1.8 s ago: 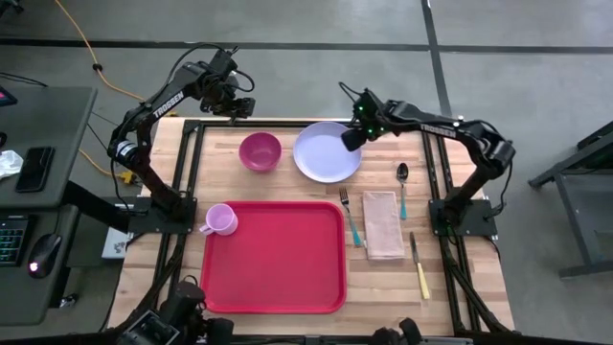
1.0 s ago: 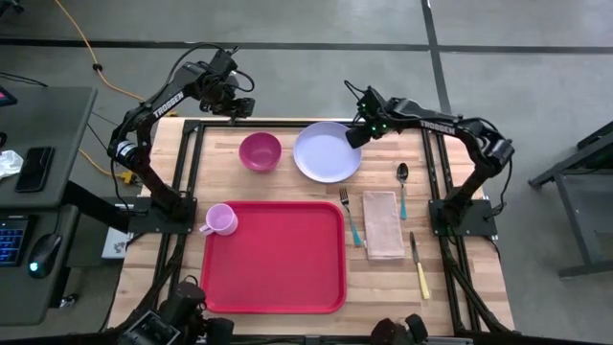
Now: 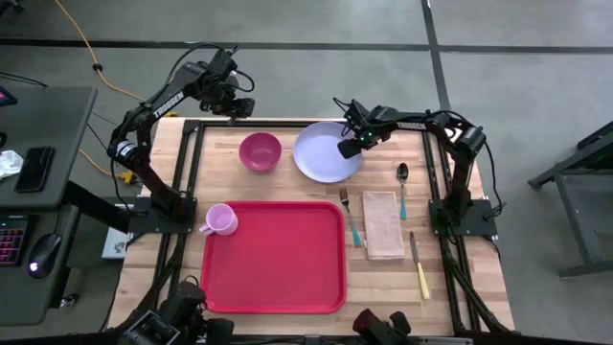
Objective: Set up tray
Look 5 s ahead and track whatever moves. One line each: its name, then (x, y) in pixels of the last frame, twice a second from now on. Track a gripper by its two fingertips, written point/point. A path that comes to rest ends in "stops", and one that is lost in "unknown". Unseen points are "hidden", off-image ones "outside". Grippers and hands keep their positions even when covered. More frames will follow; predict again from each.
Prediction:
lavender plate: (328, 151) (326, 153) (325, 154) (326, 155) (327, 148) (326, 141) (327, 140) (331, 133) (322, 140) (316, 145) (311, 144)
robot's left gripper: (233, 116)/(245, 117) (233, 116)/(245, 117) (233, 116)/(245, 117) (233, 116)/(245, 118) (233, 116)/(245, 118) (233, 115)/(245, 118) (238, 110)/(249, 114) (245, 113)/(255, 117) (262, 133)/(271, 137) (267, 133)/(276, 136) (265, 131)/(276, 134)
robot's right gripper: (352, 151)/(359, 148) (352, 148)/(355, 146) (354, 147)/(354, 147) (355, 146)/(355, 146) (353, 132)/(354, 132) (352, 125)/(352, 125) (354, 124)/(354, 124) (361, 115)/(361, 115) (350, 121)/(350, 121) (344, 126)/(344, 126) (340, 123)/(340, 123)

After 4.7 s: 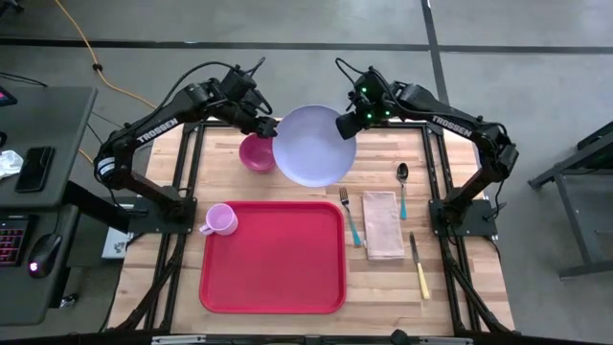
lavender plate: (314, 146) (308, 143) (304, 144) (302, 143) (298, 144) (296, 147) (294, 151) (294, 159) (293, 187) (298, 216) (304, 241)
robot's left gripper: (265, 131)/(276, 134) (266, 129)/(276, 133) (263, 132)/(272, 135) (266, 132)/(266, 132) (263, 135)/(263, 135) (261, 135)/(261, 135) (258, 135)/(258, 135) (260, 145)/(260, 145) (258, 167)/(258, 167) (262, 193)/(262, 193) (267, 218)/(267, 218)
robot's right gripper: (344, 125)/(344, 125) (338, 123)/(338, 123) (335, 124)/(335, 124) (335, 123)/(335, 123) (332, 122)/(333, 122) (332, 119)/(336, 117) (340, 114)/(345, 112) (351, 111)/(356, 108) (354, 110)/(359, 106) (355, 121)/(359, 117) (369, 134)/(373, 130)

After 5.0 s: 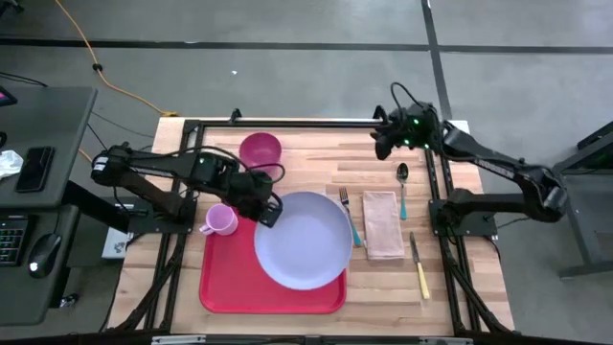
lavender plate: (304, 241) (300, 265) (294, 270) (292, 269) (289, 268) (286, 264) (282, 262) stops
robot's left gripper: (267, 218)/(267, 218) (265, 243)/(265, 243) (259, 250)/(259, 250) (259, 251)/(260, 252) (256, 248)/(256, 248) (253, 245)/(253, 245) (251, 246)/(251, 246) (247, 245)/(247, 245) stops
robot's right gripper: (369, 134)/(373, 130) (379, 150)/(382, 146) (377, 158)/(379, 153) (380, 157)/(383, 152) (386, 162)/(388, 158) (387, 163)/(389, 159) (387, 163)/(389, 158) (387, 164)/(389, 160) (387, 163)/(389, 159) (383, 167)/(385, 163) (383, 167)/(385, 163)

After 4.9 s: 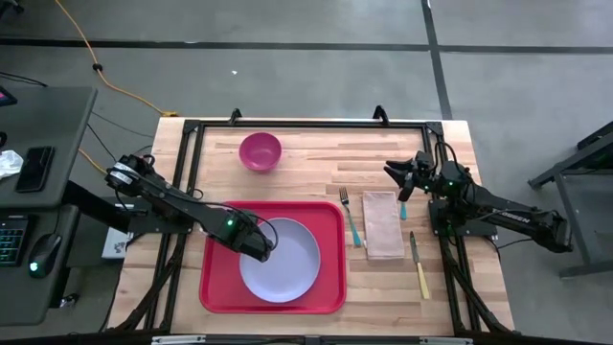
robot's left gripper: (246, 245)/(246, 245) (245, 244)/(246, 244) (245, 245)/(247, 246) (241, 244)/(247, 247) (240, 244)/(248, 248) (246, 243)/(254, 248) (250, 230)/(258, 235) (253, 225)/(261, 230) (254, 201)/(262, 206) (252, 164)/(260, 170) (240, 140)/(248, 144)

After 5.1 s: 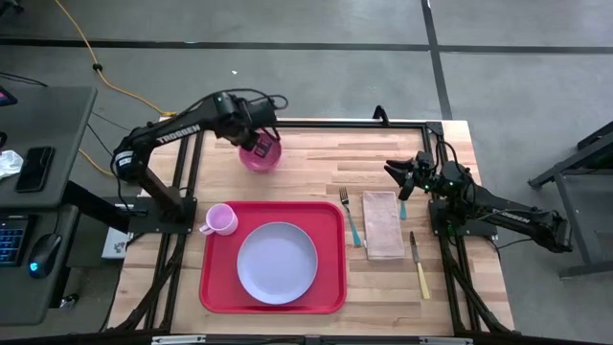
magenta bowl: (260, 152) (260, 152) (260, 152) (260, 152) (260, 152) (260, 152) (260, 152) (260, 152) (260, 154) (260, 151) (261, 136)
robot's left gripper: (239, 137)/(247, 141) (233, 128)/(241, 132) (234, 143)/(242, 145) (241, 147)/(248, 148) (236, 145)/(243, 146) (238, 148)/(245, 149) (239, 150)/(245, 151) (242, 149)/(243, 149) (242, 150)/(242, 150) (241, 148)/(241, 148) (242, 132)/(242, 132)

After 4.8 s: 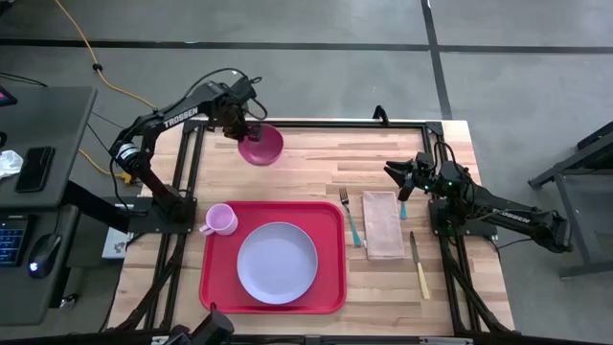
magenta bowl: (261, 145) (261, 126) (263, 131) (266, 139) (276, 161) (283, 184) (284, 203) (283, 210) (280, 221) (274, 242) (266, 262)
robot's left gripper: (242, 140)/(242, 140) (240, 120)/(240, 120) (238, 120)/(238, 120) (248, 133)/(248, 133) (258, 152)/(258, 152) (264, 172)/(264, 172) (265, 190)/(265, 190) (265, 191)/(266, 191) (264, 204)/(264, 204) (257, 224)/(257, 224) (247, 245)/(247, 245)

